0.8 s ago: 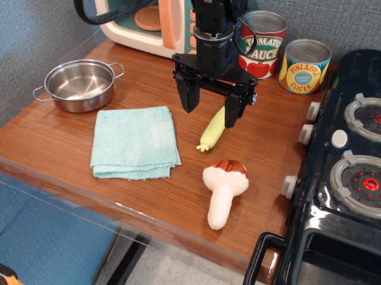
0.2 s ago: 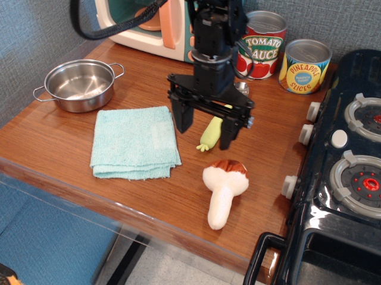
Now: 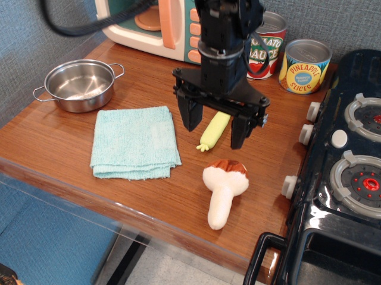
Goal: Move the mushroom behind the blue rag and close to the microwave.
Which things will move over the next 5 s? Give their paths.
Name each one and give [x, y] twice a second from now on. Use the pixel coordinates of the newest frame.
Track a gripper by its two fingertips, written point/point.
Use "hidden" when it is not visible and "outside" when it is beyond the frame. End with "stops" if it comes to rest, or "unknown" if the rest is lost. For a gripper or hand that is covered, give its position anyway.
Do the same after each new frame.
plush mushroom: [224, 189] [224, 189] [226, 191] [225, 192] [223, 191] [211, 142] [186, 100] [169, 84] [159, 79] [159, 76] [163, 76]
black robot gripper: [191, 130]/[236, 148] [207, 160]/[254, 180] [218, 181]/[262, 205] [218, 181]/[246, 197] [217, 179]/[234, 188] [205, 131]/[217, 136] [180, 90]/[192, 94] [164, 75]/[175, 78] [154, 70]/[164, 73] [145, 67]/[165, 72] [141, 65]/[171, 72]

